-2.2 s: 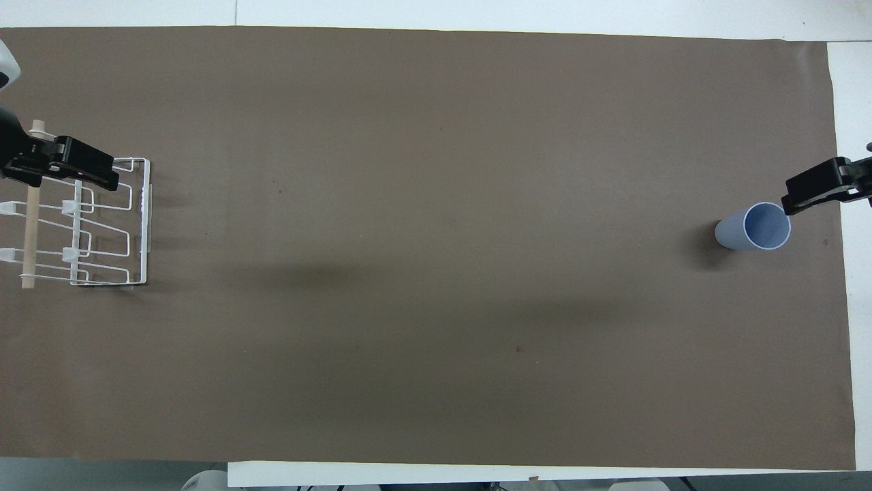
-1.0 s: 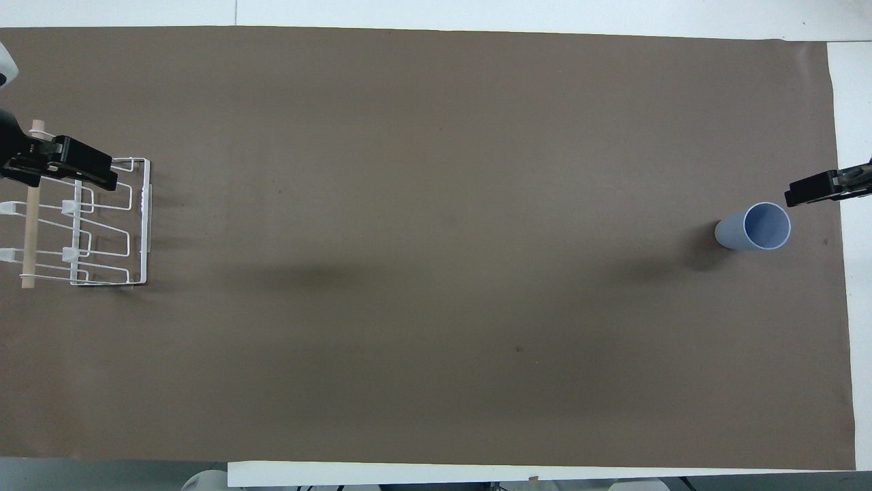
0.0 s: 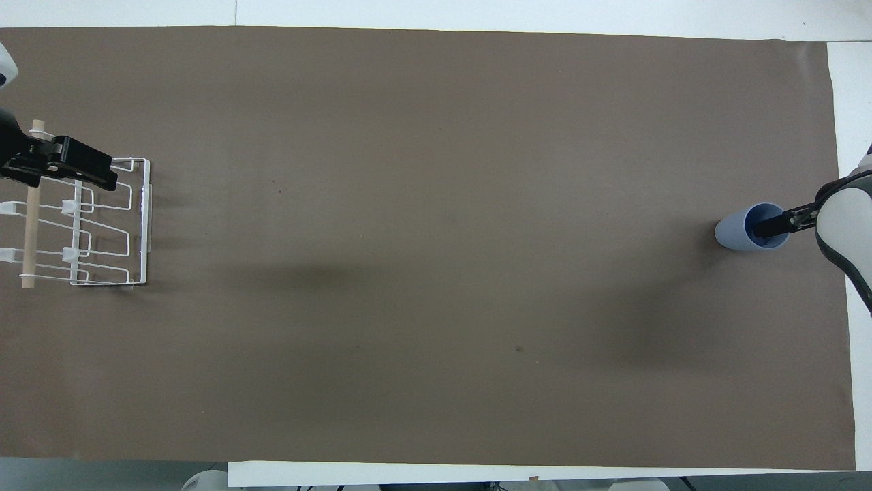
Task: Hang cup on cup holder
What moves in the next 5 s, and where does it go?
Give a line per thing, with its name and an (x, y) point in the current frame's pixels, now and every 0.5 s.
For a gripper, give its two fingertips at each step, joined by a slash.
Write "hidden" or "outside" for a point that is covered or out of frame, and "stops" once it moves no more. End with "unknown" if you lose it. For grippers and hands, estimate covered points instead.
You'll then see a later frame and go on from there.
light blue plastic cup: (752, 226) (752, 227) (750, 238) (656, 224) (554, 209) (441, 217) (389, 225) (372, 226) stops
robot's left gripper: (107, 181)/(34, 178) (107, 181)/(34, 178) (106, 181)/(33, 178) (106, 181)/(33, 178) (126, 207)/(55, 212) (242, 168)/(193, 226) (251, 165)/(206, 228) (251, 165)/(206, 228) (294, 159)/(257, 229) (346, 162)/(321, 235) (366, 187)/(355, 257)
robot's right gripper: (802, 219)/(756, 232) (779, 228)/(756, 235) (765, 235)/(763, 236) (699, 215)/(697, 216) (562, 216)/(560, 216) (454, 230)/(452, 229) (403, 237)/(401, 235) (389, 240)/(387, 239) stops

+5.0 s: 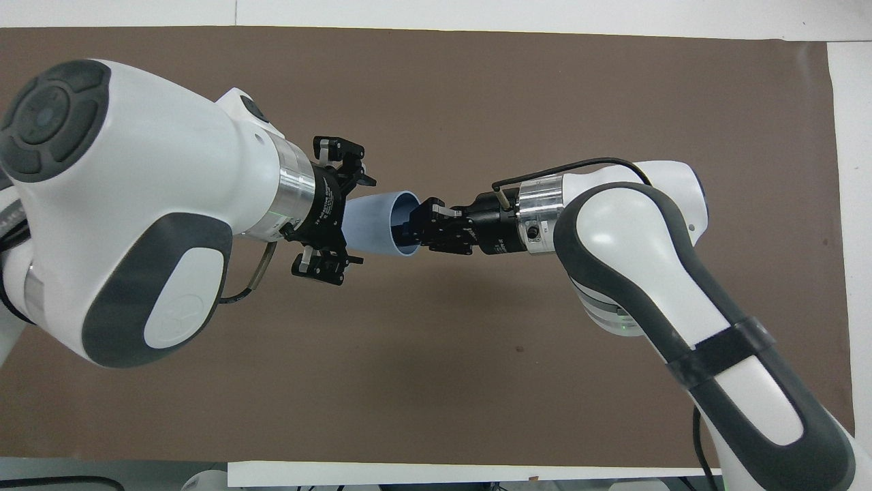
light blue plastic cup: (375, 224) (377, 221) (381, 217) (378, 222) (379, 222) (374, 210) (268, 190) hidden hidden hidden hidden
robot's left gripper: (366, 186)/(355, 256) (372, 181)/(374, 246) (378, 185)/(382, 244) (368, 197)/(367, 255) (368, 201)/(367, 245) (365, 192)/(365, 238) (260, 167)/(258, 213) (119, 145)/(108, 191) (11, 116)/outside (8, 101)/outside (15, 108)/outside
robot's right gripper: (391, 237)/(389, 236) (394, 233)/(392, 232) (396, 230)/(395, 229) (393, 236)/(391, 235) (393, 235)/(392, 234) (416, 220)/(396, 202) (465, 177)/(437, 148) (566, 163)/(532, 143) (707, 168)/(652, 172) (850, 168)/(774, 173) (824, 198)/(742, 202)

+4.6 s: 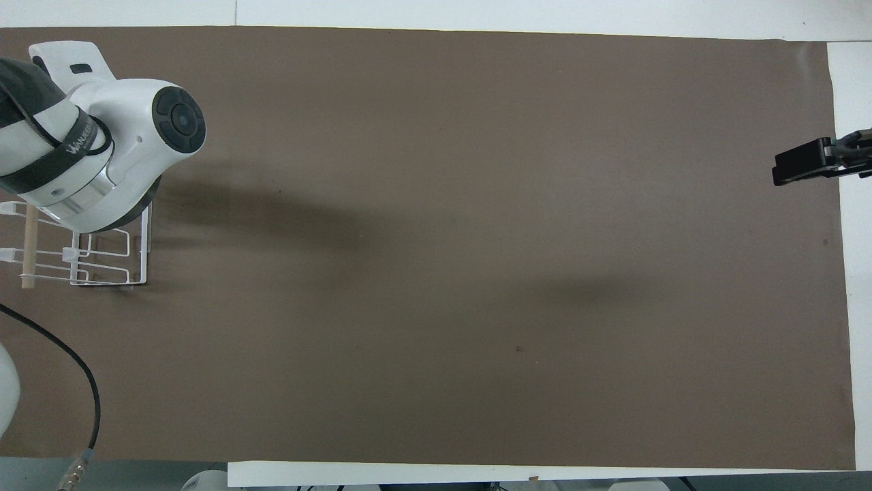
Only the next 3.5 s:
robot's left gripper: (10, 101)/outside (18, 111)/outside (36, 111)/(11, 161) outside (11, 96)/outside (88, 151)/(28, 195) (69, 181)/outside (29, 194)/outside
robot's right gripper: (858, 171)/(778, 178) (827, 199)/(746, 202) (839, 205)/(758, 205) (857, 217)/(775, 215) outside/(803, 221) stops

